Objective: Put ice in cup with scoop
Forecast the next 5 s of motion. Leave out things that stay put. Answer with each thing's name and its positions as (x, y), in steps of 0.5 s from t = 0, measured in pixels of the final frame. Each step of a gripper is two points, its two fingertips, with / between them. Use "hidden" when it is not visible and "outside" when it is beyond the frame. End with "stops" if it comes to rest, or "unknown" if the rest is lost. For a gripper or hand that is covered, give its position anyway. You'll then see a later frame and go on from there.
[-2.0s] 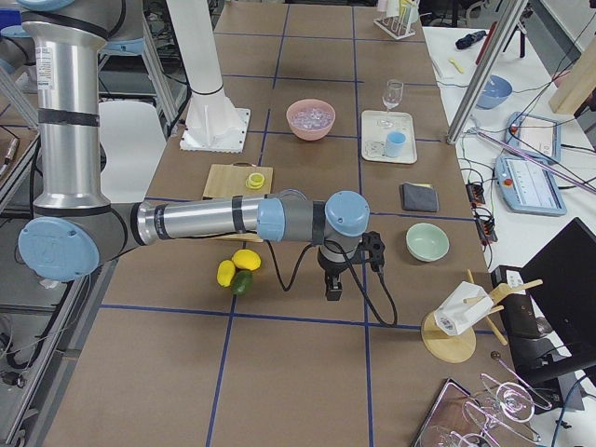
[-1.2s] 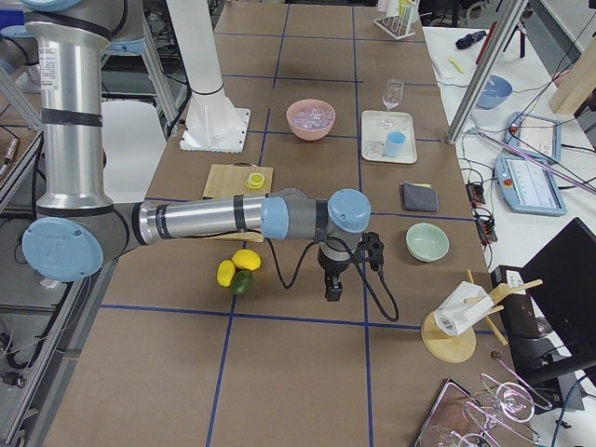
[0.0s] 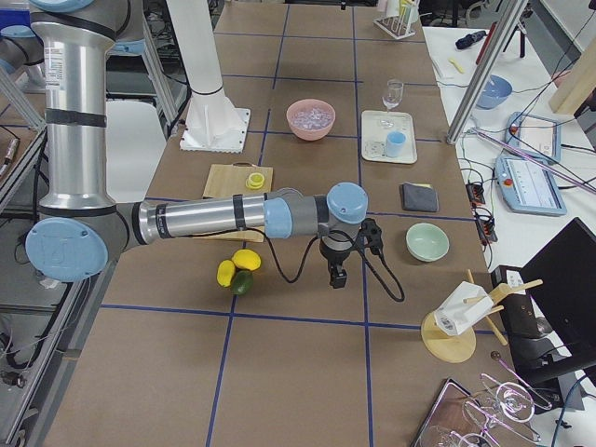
metal scoop: hidden hidden hidden (321, 220) (321, 220) (321, 220) (321, 220) (321, 220) (324, 210) (327, 197) (327, 178)
robot's left gripper: (347, 3)/(343, 9) (347, 22)/(339, 26) (343, 51)/(329, 52) (336, 73)/(319, 73) (329, 86)/(311, 86) (328, 90)/(309, 90) (327, 92)/(308, 91) (325, 92)/(307, 91) (325, 92)/(307, 92) (325, 93)/(306, 92) (317, 102)/(298, 100)
robot's right gripper: (326, 253)/(333, 282) (324, 241)/(333, 270) (321, 223)/(328, 250) (310, 203)/(311, 228) (293, 191)/(291, 213) (287, 200)/(285, 220) (287, 205)/(284, 224) (287, 209)/(285, 225) (287, 215)/(287, 220) (291, 206)/(290, 211) (292, 185)/(293, 190)

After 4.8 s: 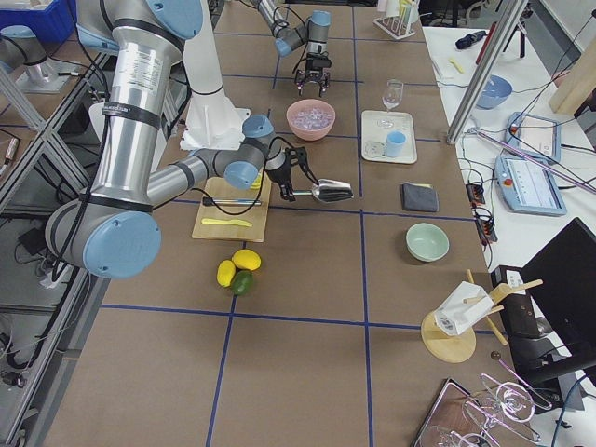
metal scoop: (329, 191) (324, 164) (320, 138) (315, 124) (311, 117) (309, 112) (310, 111) (309, 112) (306, 116) stops
robot's left gripper: (321, 96)/(302, 95) (316, 105)/(297, 104) (317, 107)/(298, 105) (319, 105)/(300, 104) (320, 106)/(301, 104) (320, 107)/(301, 105) stops
robot's right gripper: (293, 196)/(293, 200) (289, 175)/(290, 180) (287, 150)/(290, 155) (287, 119)/(290, 123) (285, 118)/(289, 121) (291, 116)/(296, 117) (298, 112)/(304, 113) (297, 111)/(303, 111) (295, 114)/(301, 114) (291, 118)/(297, 118) (291, 123)/(296, 123)

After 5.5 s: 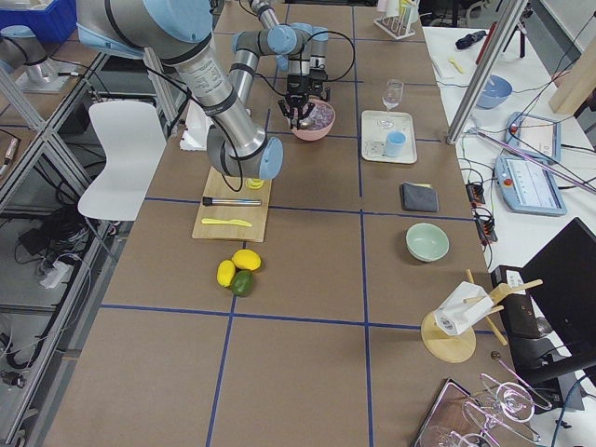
metal scoop: (304, 122) (306, 124) (307, 125) (308, 125) (309, 123) (309, 122) (310, 120) (311, 117) (313, 114) (329, 115) (347, 117)
robot's right gripper: (292, 130)/(297, 131) (291, 138)/(296, 139) (291, 139)/(296, 141) (291, 141)/(296, 143) (291, 142)/(296, 144) (291, 144)/(296, 146) (291, 142)/(295, 144) (292, 140)/(297, 142) (293, 137)/(297, 139) (296, 134)/(300, 137) (318, 130)/(321, 134)

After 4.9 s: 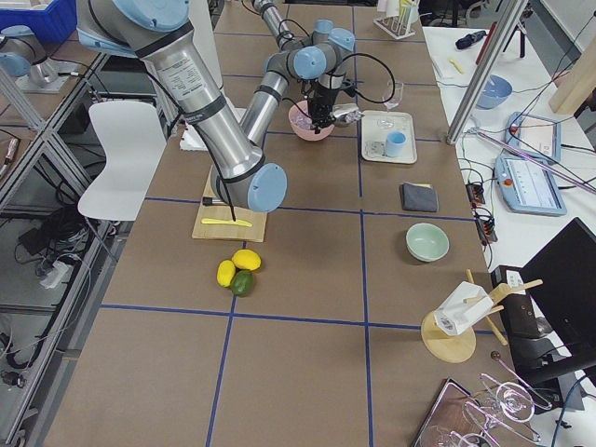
metal scoop: (344, 115) (362, 123) (381, 131) (381, 133) (378, 135) (375, 136) (375, 134) (376, 136) (371, 146) (360, 164) (347, 185)
robot's left gripper: (329, 105)/(309, 104) (329, 105)/(310, 104) (329, 105)/(310, 104) (329, 105)/(309, 104) (328, 105)/(309, 105) (328, 106)/(309, 105) (328, 106)/(309, 105) (328, 106)/(309, 105) (329, 105)/(309, 105) (332, 103)/(313, 103) (337, 94)/(318, 94)
robot's right gripper: (312, 130)/(316, 134) (342, 133)/(345, 136) (350, 139)/(354, 142) (354, 140)/(358, 143) (352, 141)/(356, 143) (352, 141)/(356, 143) (354, 138)/(358, 140) (353, 134)/(358, 136) (337, 152)/(339, 155) (318, 165)/(318, 169) (306, 187)/(305, 192)

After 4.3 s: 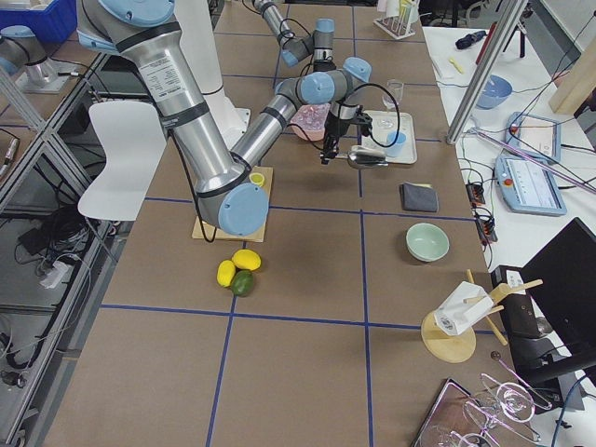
metal scoop: (364, 157) (352, 178) (339, 199) (334, 205) (329, 211) (325, 217) (325, 218) (325, 218) (325, 218) hidden (325, 218)
robot's left gripper: (331, 104)/(312, 103) (335, 99)/(316, 99) (344, 84)/(326, 86) (351, 63)/(335, 68) (356, 46)/(342, 52) (361, 34)/(349, 41) (364, 28)/(351, 36) (362, 13)/(354, 22) outside/(352, 1) outside/(341, 0) outside/(339, 1)
robot's right gripper: (323, 160)/(324, 164) (310, 178)/(309, 182) (299, 200)/(299, 204) (289, 210)/(289, 214) (287, 214)/(286, 219) (287, 217)/(286, 221) (288, 210)/(286, 225) (298, 202)/(296, 221) (321, 213)/(317, 235) (332, 248)/(332, 274) (329, 279)/(330, 310)

